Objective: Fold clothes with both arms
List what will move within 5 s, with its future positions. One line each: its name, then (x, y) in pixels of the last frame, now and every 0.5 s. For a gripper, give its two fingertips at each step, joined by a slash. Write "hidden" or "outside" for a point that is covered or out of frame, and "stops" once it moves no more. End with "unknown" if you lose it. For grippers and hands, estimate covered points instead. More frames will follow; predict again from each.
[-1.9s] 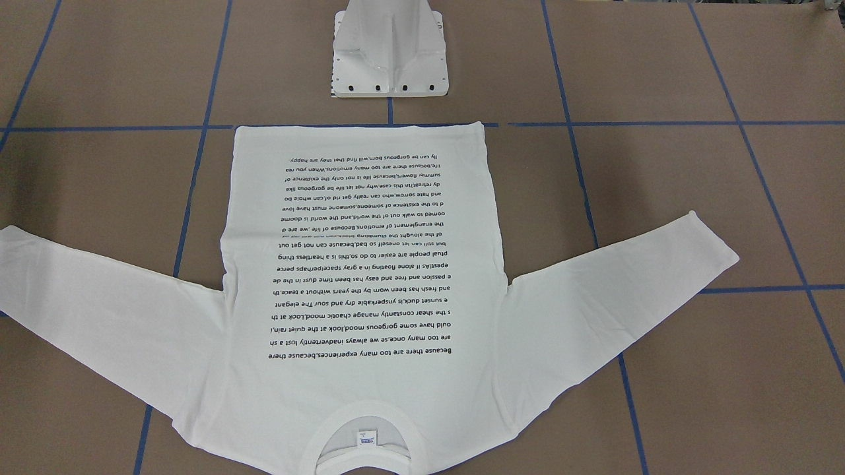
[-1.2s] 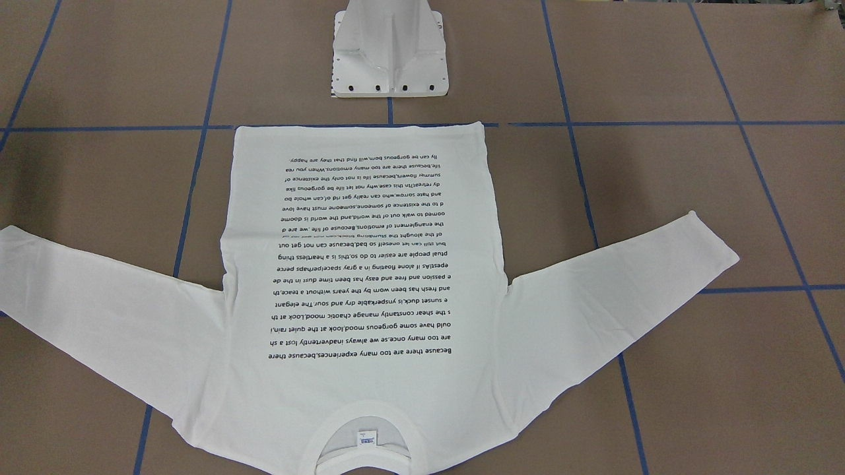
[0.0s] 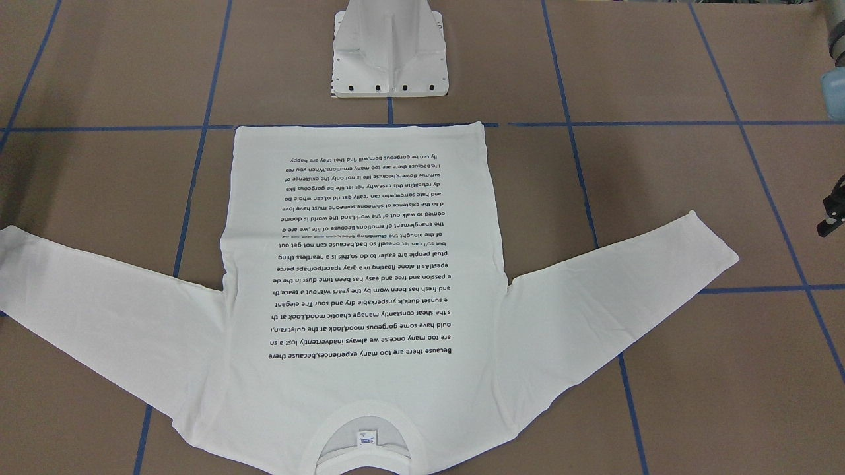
white long-sleeve printed shirt: (364, 309) (364, 309) (364, 309) (364, 309) (364, 309) (364, 309) (377, 308) (392, 307) (403, 306) stops
robot's left gripper: outside/(822, 234) outside/(822, 234) outside/(823, 234) outside/(823, 234) outside/(823, 234) outside/(823, 234) outside/(823, 234) outside/(822, 234) outside/(819, 234) outside/(813, 234) (826, 252)/(773, 238)
robot's right gripper: outside outside outside outside outside (44, 282)/(43, 282) (209, 312)/(208, 311) (388, 305)/(386, 305) (461, 281)/(460, 281) (494, 262)/(493, 262) (523, 253)/(498, 248)

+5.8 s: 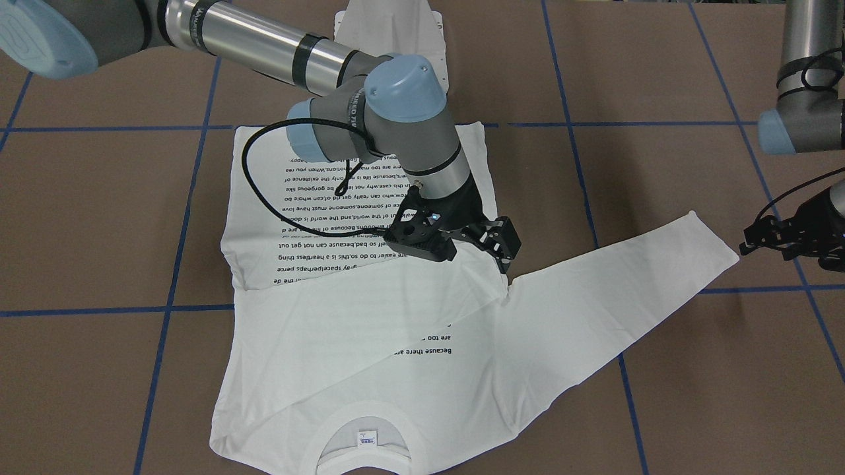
white long-sleeve printed shirt: (405, 306) (405, 306) (405, 306) (405, 306) (404, 306) (399, 307) (391, 307) (379, 306) (368, 305) stops
robot's left gripper: (782, 257)/(740, 252) (755, 254)/(721, 250) (737, 252)/(708, 248) (730, 252)/(709, 248) (715, 250)/(714, 250) (678, 245)/(677, 245) (572, 235)/(571, 235) (444, 220)/(443, 220) (308, 266)/(307, 266) (244, 252)/(243, 252) (230, 244)/(229, 244)
robot's right gripper: (499, 271)/(450, 260) (463, 276)/(416, 264) (456, 276)/(410, 263) (455, 274)/(409, 262) (454, 274)/(409, 261) (396, 268)/(353, 257) (296, 290)/(254, 280) (137, 297)/(96, 292) (86, 290)/(44, 286) (67, 278)/(27, 276) (60, 268)/(22, 266)

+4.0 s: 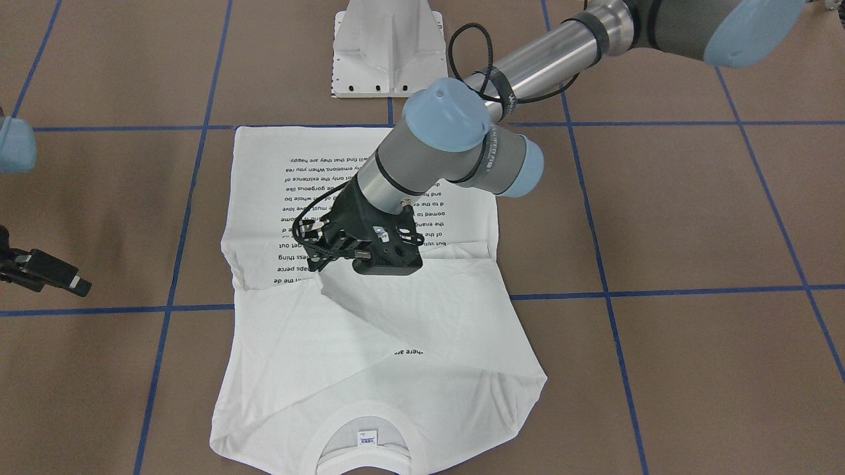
robot's left gripper: (314, 266)/(313, 266) (245, 253)/(244, 253) (231, 245)/(230, 244) (231, 241)/(213, 239) (280, 224)/(240, 218) (393, 203)/(357, 194) (459, 205)/(425, 195) (472, 204)/(438, 194) stops
robot's right gripper: (87, 291)/(46, 287) (67, 279)/(28, 276) (60, 269)/(22, 266) (60, 267)/(23, 265) (115, 258)/(77, 252) (202, 191)/(168, 183) (240, 153)/(209, 142) (252, 137)/(223, 126) (252, 131)/(226, 121) stops

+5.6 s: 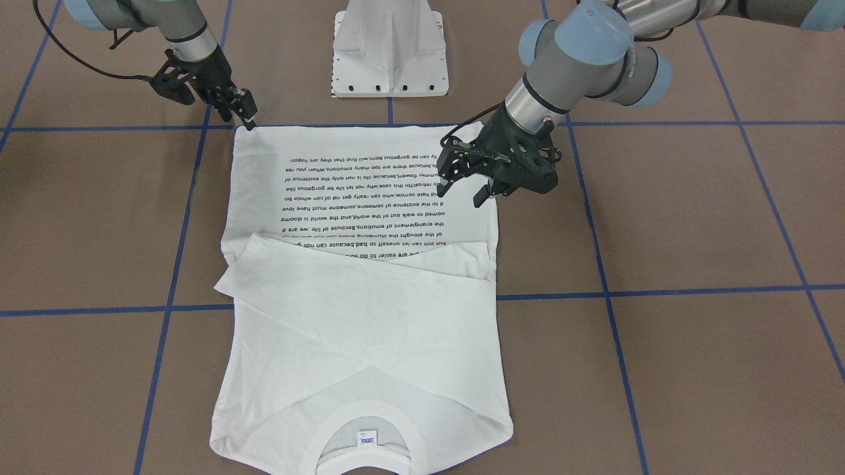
robot's left gripper: (473, 205)/(439, 194) (472, 204)/(439, 194) (474, 204)/(440, 195) (481, 206)/(448, 197) (482, 206)/(449, 197) (482, 205)/(448, 196) (481, 204)/(448, 196) (481, 203)/(447, 195) (477, 180)/(446, 176) (481, 129)/(452, 132) (489, 119)/(462, 124)
robot's right gripper: (252, 130)/(232, 122) (244, 127)/(243, 126) (247, 123)/(247, 123) (245, 126)/(243, 126) (255, 132)/(232, 122) (258, 134)/(240, 126) (251, 136)/(240, 131) (244, 135)/(244, 135) (244, 129)/(244, 129) stops

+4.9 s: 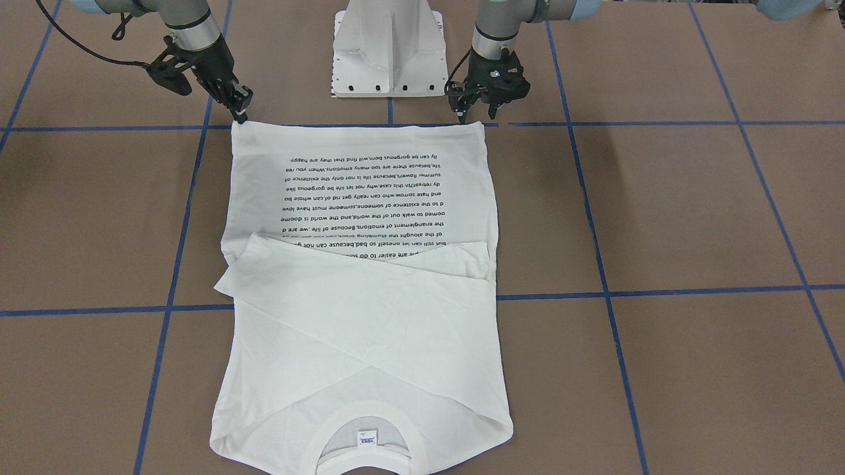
white long-sleeve printed shirt: (363, 302) (363, 302) (363, 302) (363, 302) (363, 301) (365, 293) (370, 269) (374, 246) (375, 261) (374, 281) (374, 302)
robot's left gripper: (489, 119)/(462, 124) (487, 120)/(462, 125) (487, 123)/(465, 127) (486, 127)/(469, 130) (478, 129)/(478, 129) (484, 117)/(484, 117) (500, 94)/(499, 94) (496, 64)/(495, 64) (480, 79)/(480, 79) (494, 199)/(494, 199) (504, 304)/(504, 304)
robot's right gripper: (243, 123)/(243, 123) (244, 122)/(244, 122) (244, 122)/(244, 122) (244, 122)/(244, 122) (244, 121)/(244, 121) (254, 109)/(254, 109) (274, 74)/(274, 74) (272, 58)/(272, 58) (241, 71)/(241, 71) (225, 151)/(225, 151) (206, 254)/(206, 254)

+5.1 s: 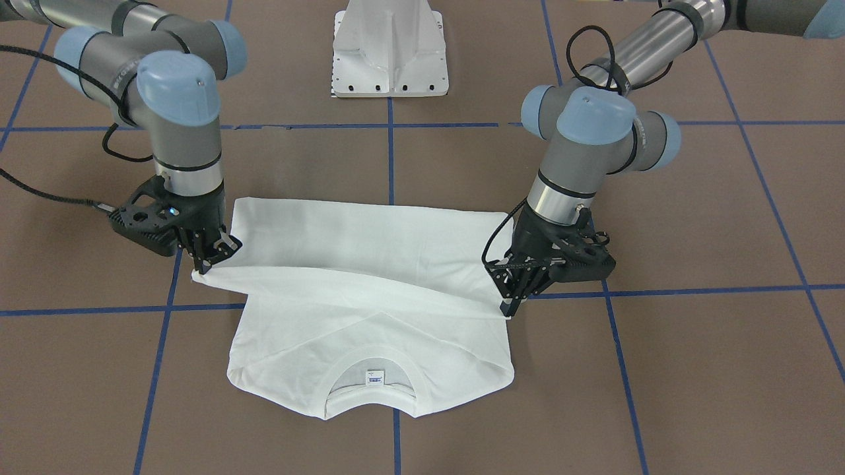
white long-sleeve printed shirt: (374, 305) (375, 312) (377, 318) (380, 323) (380, 323) (380, 323) (380, 323) (380, 323) (380, 323) (361, 287) (335, 241)
robot's left gripper: (505, 313)/(505, 313) (508, 356)/(508, 356) (512, 369)/(511, 369) (525, 370)/(524, 370) (552, 364)/(527, 369) (555, 363)/(529, 368) (556, 362)/(531, 367) (556, 362)/(531, 367) (556, 361)/(530, 366) (552, 360)/(526, 365) (531, 333)/(505, 335)
robot's right gripper: (204, 267)/(204, 267) (204, 344)/(204, 344) (213, 364)/(213, 364) (223, 371)/(221, 370) (242, 368)/(213, 352) (237, 284)/(211, 267) (256, 253)/(234, 233) (258, 245)/(238, 226) (257, 239)/(247, 230) (256, 223)/(256, 222) (275, 125)/(275, 124)

